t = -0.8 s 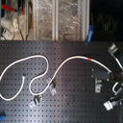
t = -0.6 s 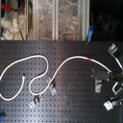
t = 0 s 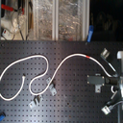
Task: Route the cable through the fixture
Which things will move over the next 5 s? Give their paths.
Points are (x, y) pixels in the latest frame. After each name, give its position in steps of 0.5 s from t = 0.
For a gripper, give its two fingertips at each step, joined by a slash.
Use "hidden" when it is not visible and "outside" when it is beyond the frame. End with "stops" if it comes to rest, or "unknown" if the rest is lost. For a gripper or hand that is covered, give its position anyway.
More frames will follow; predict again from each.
white cable with red band: (48, 74) (48, 75) (47, 75) (46, 75) (46, 74) (46, 74) stops
robot's right gripper: (112, 41)/(112, 40) (109, 45)/(109, 43) (103, 49)/(103, 47) (99, 50)/(99, 49) (96, 53)/(96, 51) (95, 52)/(95, 51) (93, 52)/(93, 51) (93, 52)/(93, 50) (92, 50)/(92, 49) (90, 51)/(90, 49) (91, 53)/(91, 52)

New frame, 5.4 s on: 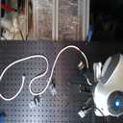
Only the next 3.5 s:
robot's right gripper: (91, 53)/(91, 52) (91, 52)/(91, 50) (86, 50)/(86, 49) (85, 52)/(85, 50) (89, 54)/(90, 52) (91, 54)/(91, 53) (89, 54)/(89, 52) (83, 54)/(84, 52)

